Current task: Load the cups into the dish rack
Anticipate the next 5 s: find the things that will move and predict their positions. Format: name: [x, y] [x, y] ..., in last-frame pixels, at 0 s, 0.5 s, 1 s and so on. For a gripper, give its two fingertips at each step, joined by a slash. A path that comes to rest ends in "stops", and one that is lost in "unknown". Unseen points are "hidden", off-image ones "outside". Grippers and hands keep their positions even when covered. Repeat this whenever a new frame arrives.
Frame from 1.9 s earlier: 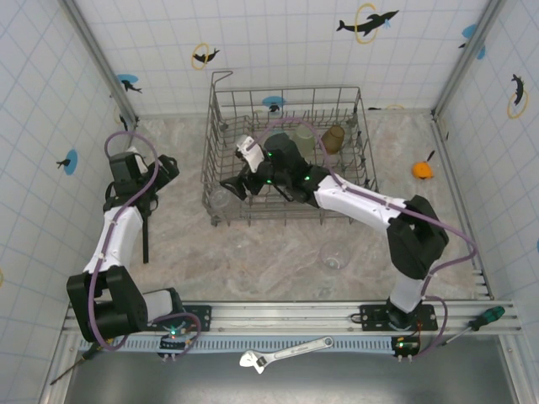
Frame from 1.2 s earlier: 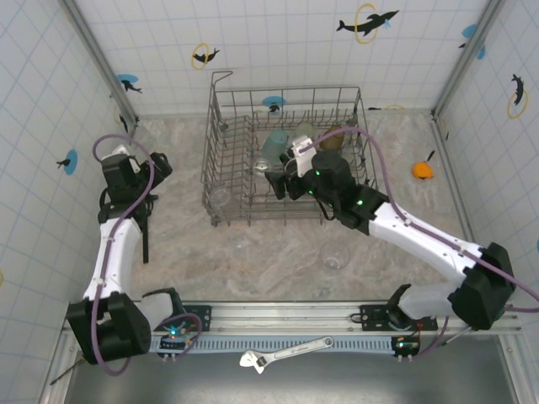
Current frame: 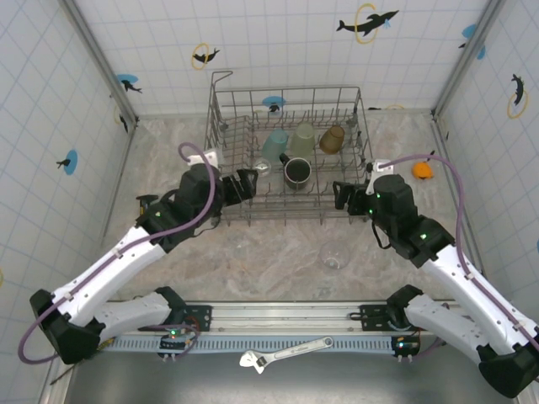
clear plastic cup: [334, 256] [334, 256] [334, 256] [334, 256] [334, 256] [338, 251] [348, 239] [351, 210] [327, 173] [280, 143] [272, 132]
robot's left gripper: [227, 181]/[255, 173] [278, 214]/[310, 219] [302, 231]/[327, 239] [312, 247]/[328, 253] [321, 245]/[329, 248] [324, 248]/[325, 248] [339, 230]/[340, 231] [345, 206]/[346, 207] [308, 167]/[309, 167] [265, 145]/[266, 145] [256, 133]/[256, 133]
robot's right gripper: [335, 183]/[367, 184] [342, 188]/[374, 190] [347, 190]/[379, 193] [348, 197]/[380, 199] [350, 194]/[382, 198] [351, 194]/[383, 197] [354, 190]/[387, 194] [356, 164]/[390, 169] [353, 150]/[383, 156] [338, 141]/[359, 152] [307, 141]/[321, 154]

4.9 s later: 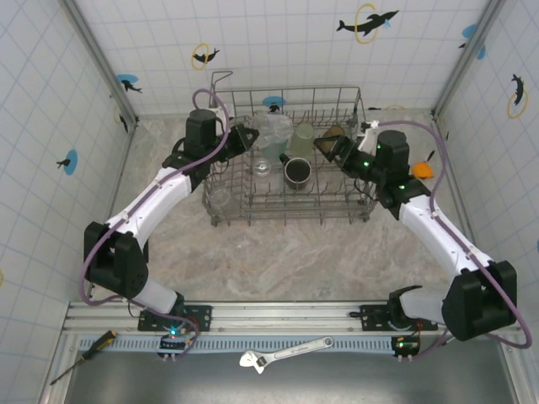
clear plastic cup: [272, 131] [273, 133] [274, 135] [273, 137] [272, 139] [269, 134] [265, 124] [264, 125] [242, 134] [230, 144] [227, 157]
robot's left gripper: [257, 134]/[258, 133] [260, 135]/[260, 135] [263, 139]/[263, 139] [263, 139]/[263, 139] [261, 141]/[263, 140] [252, 141]/[268, 135] [237, 147]/[260, 143] [203, 136]/[226, 125] [164, 158]/[184, 140] [165, 174]/[186, 158] [165, 174]/[186, 157]
robot's right gripper: [316, 141]/[331, 154] [298, 133]/[307, 150] [293, 126]/[297, 149] [286, 123]/[286, 143] [285, 122]/[283, 141] [282, 118]/[282, 136] [278, 108]/[282, 123] [274, 108]/[282, 121] [243, 117]/[259, 121] [225, 144]/[243, 139] [217, 157]/[234, 149]

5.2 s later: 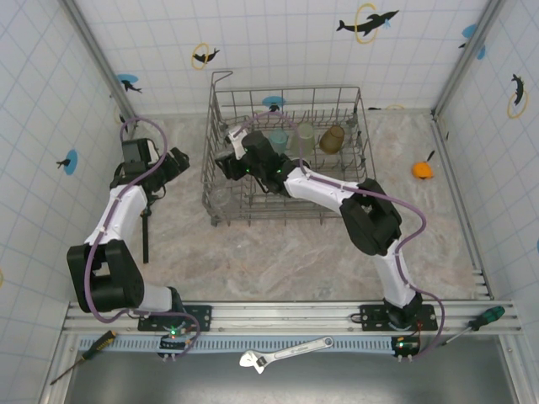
clear plastic cup: [227, 162] [226, 167] [225, 172] stops
robot's left gripper: [165, 174]/[187, 157] [166, 174]/[187, 157] [166, 174]/[187, 157] [166, 174]/[187, 158] [164, 173]/[185, 157] [153, 175]/[176, 158] [138, 186]/[162, 168] [130, 206]/[155, 185] [120, 226]/[146, 204] [116, 238]/[141, 216] [110, 245]/[134, 223]
robot's right gripper: [217, 161]/[233, 151] [218, 173]/[232, 162] [218, 174]/[231, 161] [213, 177]/[230, 160] [213, 170]/[236, 154] [234, 172]/[260, 157] [254, 177]/[282, 165] [277, 188]/[304, 177] [288, 193]/[315, 184] stops

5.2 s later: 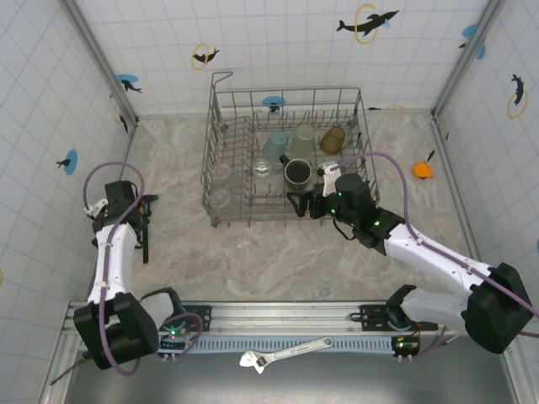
clear plastic cup: hidden hidden hidden hidden hidden [130, 229] [141, 202] [150, 171] [167, 151] [189, 139] [211, 137]
robot's left gripper: [105, 247]/[129, 225] [109, 249]/[126, 226] [111, 249]/[123, 231] [114, 241]/[114, 240] [124, 232]/[124, 232] [132, 220]/[132, 219] [140, 193]/[140, 192] [147, 168]/[147, 168] [166, 149]/[166, 148] [180, 135]/[180, 134] [222, 140]/[222, 140]
robot's right gripper: [289, 194]/[314, 187] [290, 193]/[316, 186] [290, 194]/[315, 186] [289, 194]/[314, 188] [285, 196]/[310, 189] [279, 189]/[305, 183] [272, 180]/[298, 176] [272, 164]/[297, 163] [270, 163]/[294, 165] [270, 156]/[291, 160] [274, 142]/[291, 149]

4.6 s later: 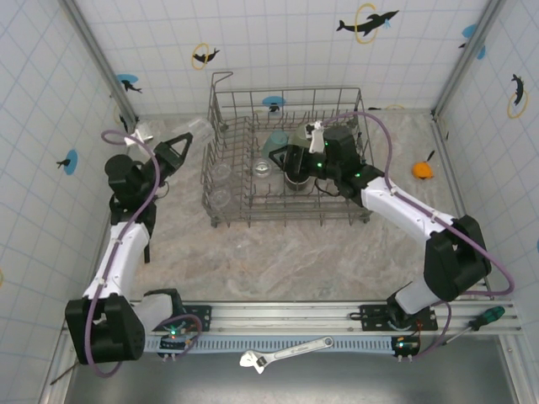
clear plastic cup: [194, 136] [215, 138] [237, 139] [252, 141] [255, 142] [255, 139] [254, 136] [252, 133] [248, 132] [241, 133] [233, 135]
robot's left gripper: [190, 135]/[190, 135] [228, 141]/[228, 140] [243, 137]/[243, 137] [249, 139]/[250, 139] [255, 141]/[255, 141] [256, 139]/[256, 139] [256, 137]/[259, 135] [238, 133]/[253, 126] [187, 125]/[209, 113] [165, 154]/[189, 141] [160, 179]/[183, 165]
robot's right gripper: [271, 154]/[291, 158] [272, 139]/[288, 146] [266, 136]/[280, 147] [263, 134]/[275, 151] [262, 131]/[270, 147] [262, 125]/[267, 141] [265, 125]/[268, 137] [267, 123]/[273, 134] [249, 121]/[261, 128] [228, 127]/[245, 127] [225, 132]/[244, 127]

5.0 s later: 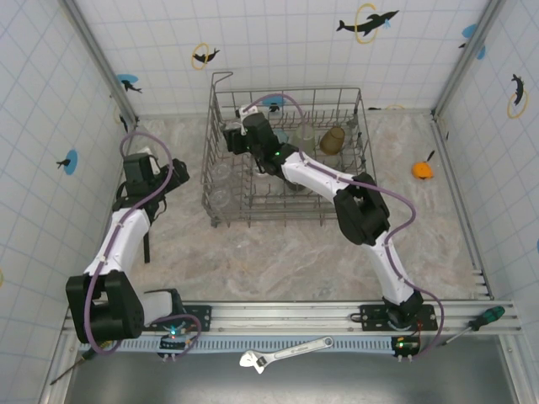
clear plastic cup: [233, 135] [227, 142] [225, 146] stops
robot's left gripper: [160, 179]/[183, 165] [161, 178]/[184, 164] [164, 178]/[187, 164] [165, 178]/[188, 164] [163, 178]/[186, 164] [160, 179]/[183, 165] [153, 181]/[177, 167] [145, 190]/[173, 180] [159, 217]/[185, 208] [155, 215]/[182, 207] [158, 208]/[186, 203]
robot's right gripper: [225, 132]/[244, 127] [218, 141]/[236, 134] [219, 145]/[236, 137] [215, 147]/[238, 136] [217, 143]/[243, 132] [236, 111]/[267, 100] [297, 133]/[329, 130] [354, 175]/[387, 177] [387, 181]/[419, 190] [395, 194]/[426, 205] [395, 206]/[425, 217]

